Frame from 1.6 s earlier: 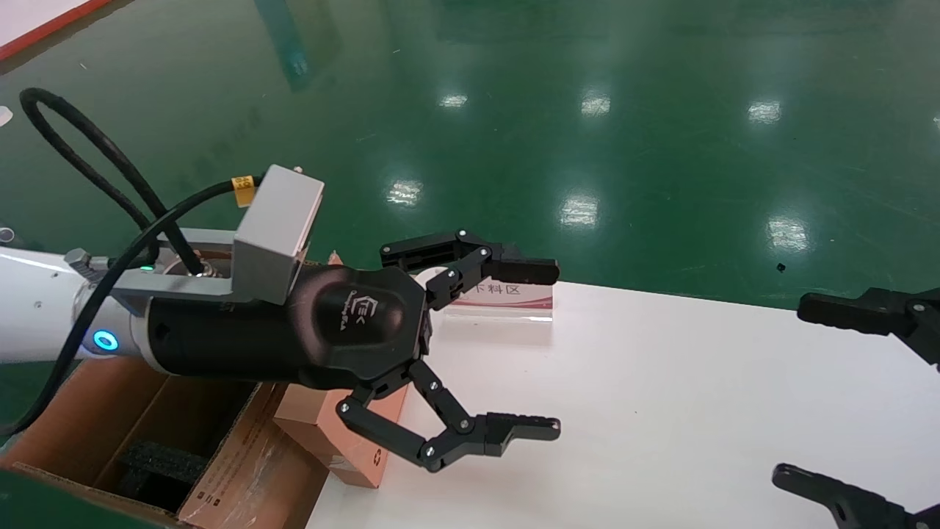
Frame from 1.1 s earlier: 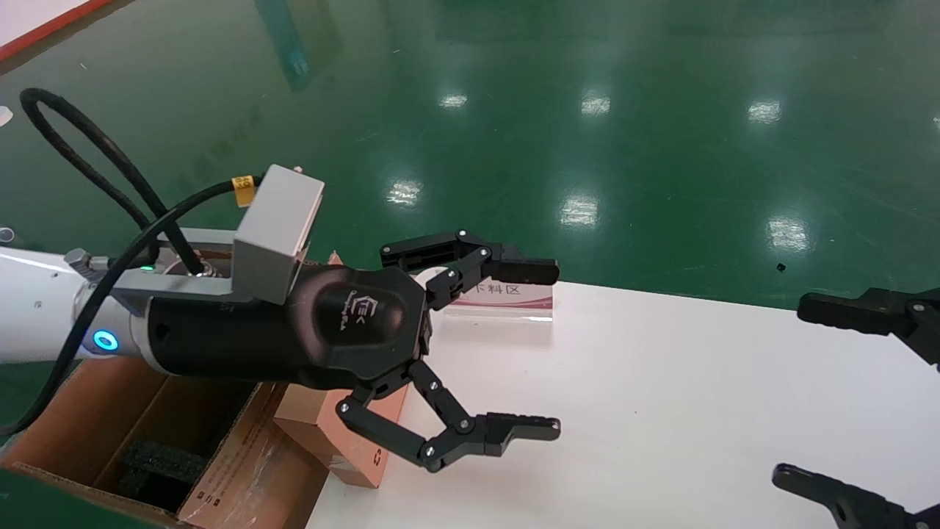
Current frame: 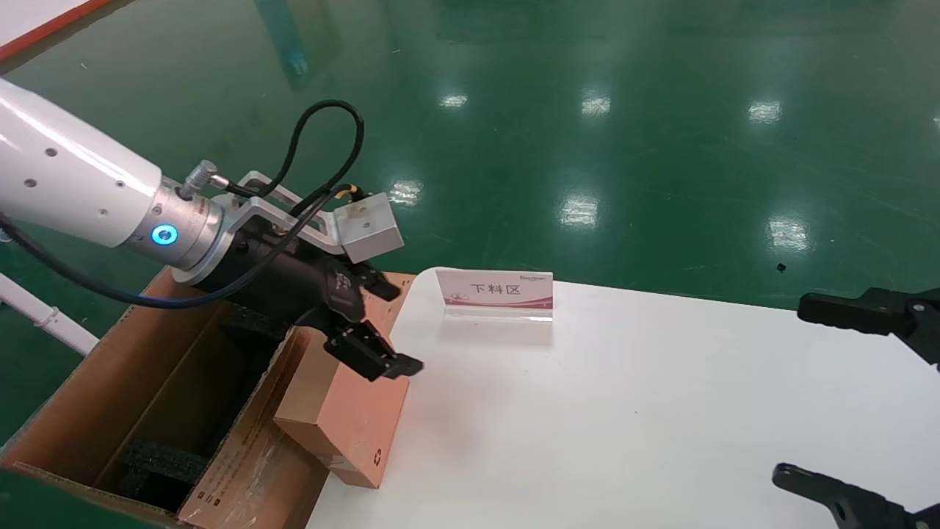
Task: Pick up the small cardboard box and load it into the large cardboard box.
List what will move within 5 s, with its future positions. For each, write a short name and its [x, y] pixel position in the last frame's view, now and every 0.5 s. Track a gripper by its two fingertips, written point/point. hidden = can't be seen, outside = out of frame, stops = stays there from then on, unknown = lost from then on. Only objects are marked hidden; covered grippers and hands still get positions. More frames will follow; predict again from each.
small cardboard box: [344, 391] [344, 391] [344, 391] [344, 391] [344, 391] [344, 391] [343, 391] [343, 391] [357, 349] [368, 186] [250, 109]
robot's left gripper: [421, 367]/[410, 306] [393, 356]/[373, 302] [371, 364]/[348, 312] [353, 382]/[328, 332] [350, 394]/[324, 345] [352, 397]/[325, 349] [351, 396]/[326, 350] [349, 389]/[331, 358] [370, 349]/[359, 329] [355, 184]/[340, 164] [236, 116]/[217, 94]
robot's right gripper: [784, 482]/[800, 304] [784, 482]/[800, 304] [784, 482]/[800, 304] [784, 482]/[800, 304] [784, 482]/[800, 305] [784, 482]/[801, 304] [781, 477]/[797, 306] [766, 450]/[780, 319] [752, 407]/[759, 347] [750, 382]/[752, 368] [751, 379]/[752, 371]

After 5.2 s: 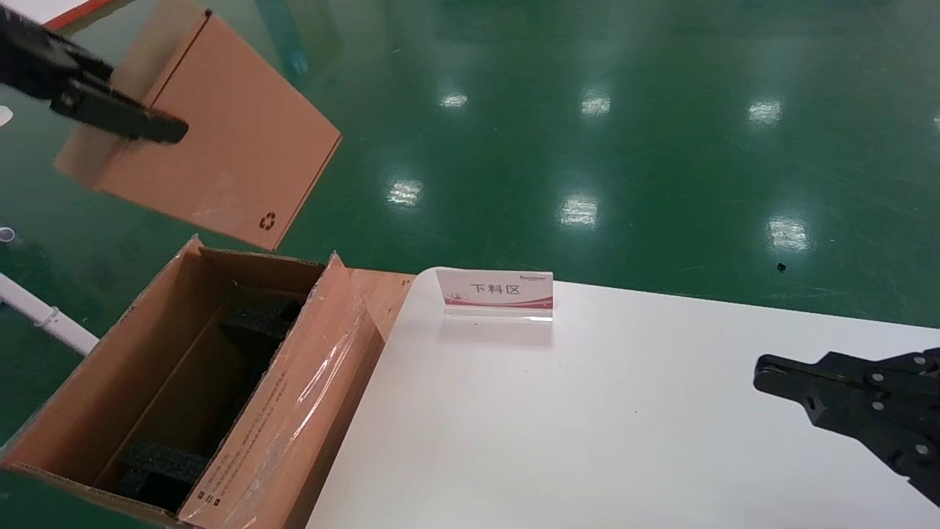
small cardboard box: [198, 123] [125, 237] [97, 354] [98, 364] [98, 374] [94, 371] [106, 358] [122, 350] stops
robot's left gripper: [190, 137]/[171, 114] [116, 249]/[98, 229] [91, 337]/[75, 319] [113, 343]/[96, 327] [106, 365]/[89, 350] [102, 365]/[85, 350] [114, 352]/[97, 337] [128, 344]/[112, 329] [133, 348]/[118, 333] [135, 354]/[120, 340] [139, 348]/[124, 334]
robot's right gripper: [751, 379]/[752, 371] [750, 391]/[754, 360] [757, 429]/[769, 332] [775, 468]/[791, 311] [784, 481]/[800, 304] stops

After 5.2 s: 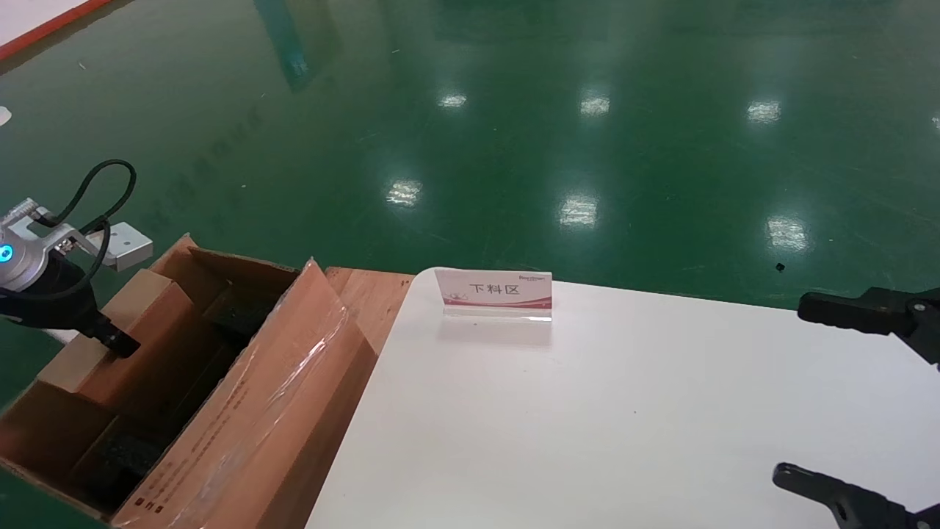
small cardboard box: [129, 350] [129, 340] [133, 346] [155, 364] [216, 426] stops
robot's left gripper: [140, 343]/[125, 330] [141, 338]/[125, 325] [137, 339]/[122, 325] [138, 342]/[117, 322] [155, 338]/[123, 308] [241, 275]/[209, 236] [298, 238]/[267, 192] [374, 266]/[352, 216] [467, 320]/[453, 257] [538, 375]/[532, 290] [560, 421]/[561, 299]

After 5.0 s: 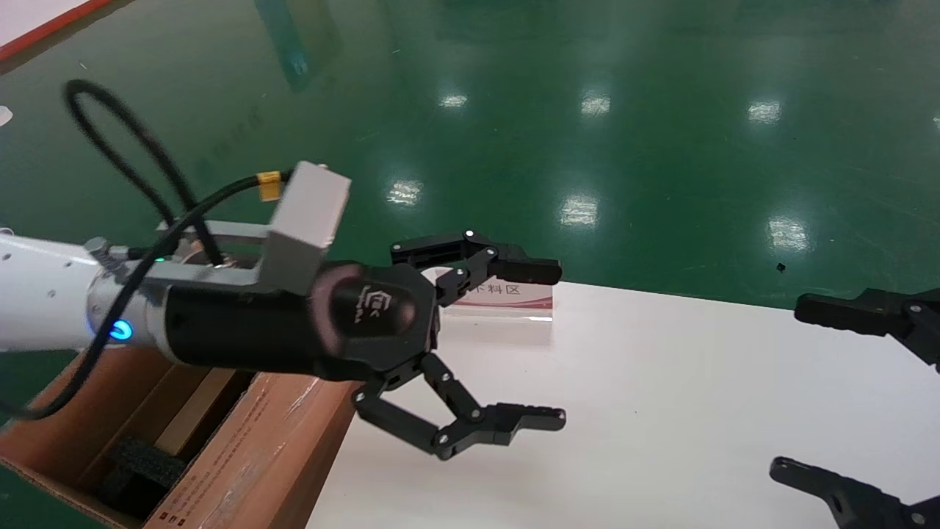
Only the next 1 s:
robot's right gripper: [782, 477]/[798, 305] [768, 452]/[783, 317] [752, 407]/[760, 345]

